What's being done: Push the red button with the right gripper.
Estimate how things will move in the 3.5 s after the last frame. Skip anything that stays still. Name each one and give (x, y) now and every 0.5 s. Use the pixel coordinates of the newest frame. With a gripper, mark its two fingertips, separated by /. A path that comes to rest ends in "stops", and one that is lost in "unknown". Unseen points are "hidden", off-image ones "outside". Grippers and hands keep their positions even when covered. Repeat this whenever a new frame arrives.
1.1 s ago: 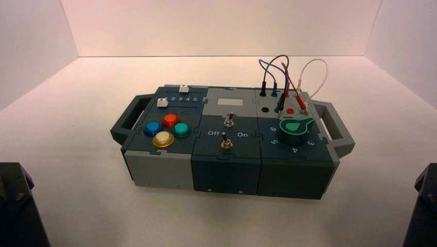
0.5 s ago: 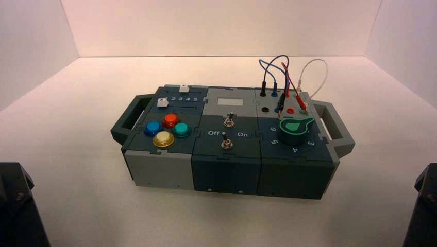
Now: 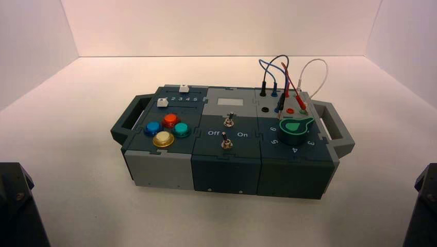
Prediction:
robot's left gripper: outside outside (105, 9)/(105, 9) (102, 18)/(102, 19) (95, 26)/(95, 26) (90, 32)/(91, 32) stops
robot's right gripper: outside (288, 2)/(288, 2) (247, 40)/(247, 40) (197, 73)/(197, 73) (183, 92)/(183, 91) (177, 103)/(177, 103) (169, 120)/(170, 119) (164, 123)/(164, 123)

